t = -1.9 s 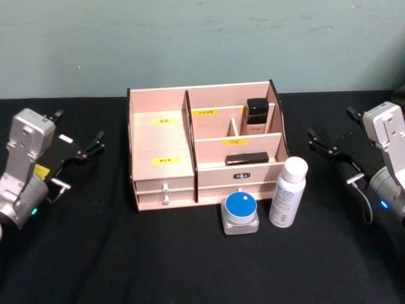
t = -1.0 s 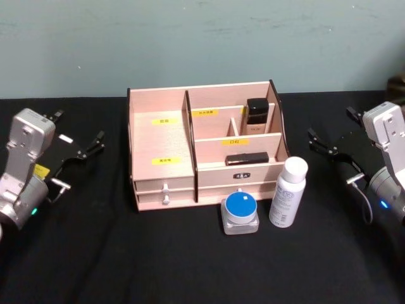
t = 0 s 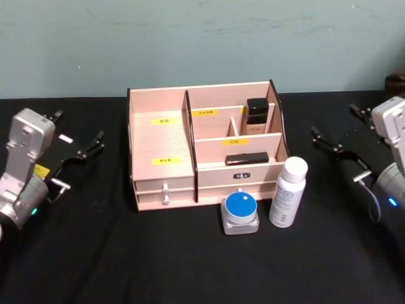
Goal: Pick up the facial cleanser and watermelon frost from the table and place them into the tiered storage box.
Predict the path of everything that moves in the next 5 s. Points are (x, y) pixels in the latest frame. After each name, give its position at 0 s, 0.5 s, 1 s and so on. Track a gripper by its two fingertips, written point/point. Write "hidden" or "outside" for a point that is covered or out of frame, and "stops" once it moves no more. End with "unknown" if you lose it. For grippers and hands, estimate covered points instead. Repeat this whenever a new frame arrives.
robot's right gripper: (316, 130)/(352, 109) (336, 128)/(375, 104) (335, 167)/(375, 139) (328, 195)/(366, 165) (311, 208)/(345, 182) (295, 199)/(327, 174) (288, 192)/(319, 168) (280, 191)/(310, 167) (277, 188)/(307, 165) (279, 185)/(304, 167) (282, 183)/(301, 169)

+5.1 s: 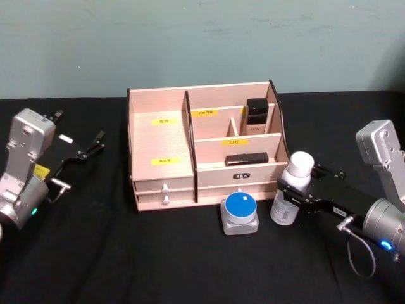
white cylindrical bottle: (292, 189) (290, 187) (284, 172) (269, 149) (248, 120) (231, 98) (222, 93) (217, 96) (216, 106) (216, 116) (215, 122)
robot's right gripper: (282, 183)/(301, 169) (281, 181)/(300, 167) (276, 166)/(296, 149) (253, 146)/(273, 127) (229, 114)/(249, 96) (218, 93)/(238, 76) (208, 87)/(228, 71) (205, 87)/(224, 72) (204, 96)/(223, 81) (205, 111)/(223, 97) (205, 118)/(222, 103)

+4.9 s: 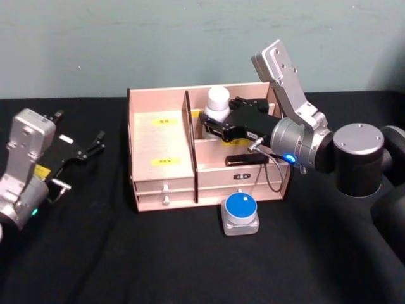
robot's right gripper: (204, 118)/(222, 104) (203, 119)/(225, 101) (205, 106)/(236, 81) (224, 144)/(256, 113) (241, 202)/(273, 172) (241, 223)/(273, 194) (237, 226)/(268, 198) (232, 224)/(263, 197) (231, 222)/(261, 195) (230, 222)/(260, 195) (228, 221)/(258, 195)

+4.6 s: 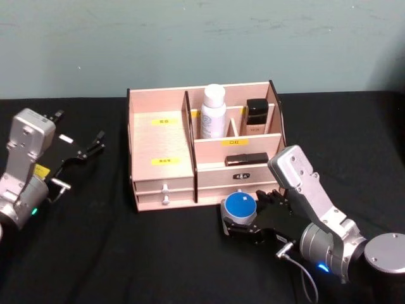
clear jar with blue lid: (240, 214) (240, 214) (240, 214) (239, 214) (235, 212) (208, 201) (178, 167) (173, 149) (168, 137) (167, 133) (165, 137)
robot's right gripper: (229, 221)/(260, 195) (228, 222)/(258, 195) (231, 218)/(254, 198) (231, 218)/(253, 199) (227, 215)/(249, 195) (198, 205)/(219, 180) (170, 170)/(194, 146) (162, 150)/(186, 129) (158, 138)/(182, 119) (157, 136)/(180, 118) (156, 140)/(178, 122)

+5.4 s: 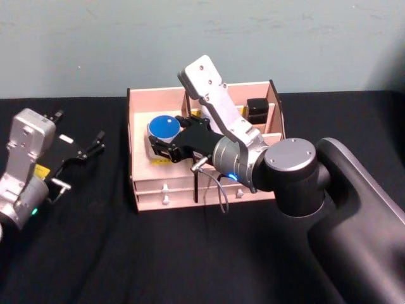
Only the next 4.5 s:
robot's right gripper: (156, 140)/(179, 122) (152, 134)/(184, 110) (160, 115)/(196, 85) (216, 89)/(258, 60) (277, 88)/(321, 66) (298, 107)/(338, 92) stops

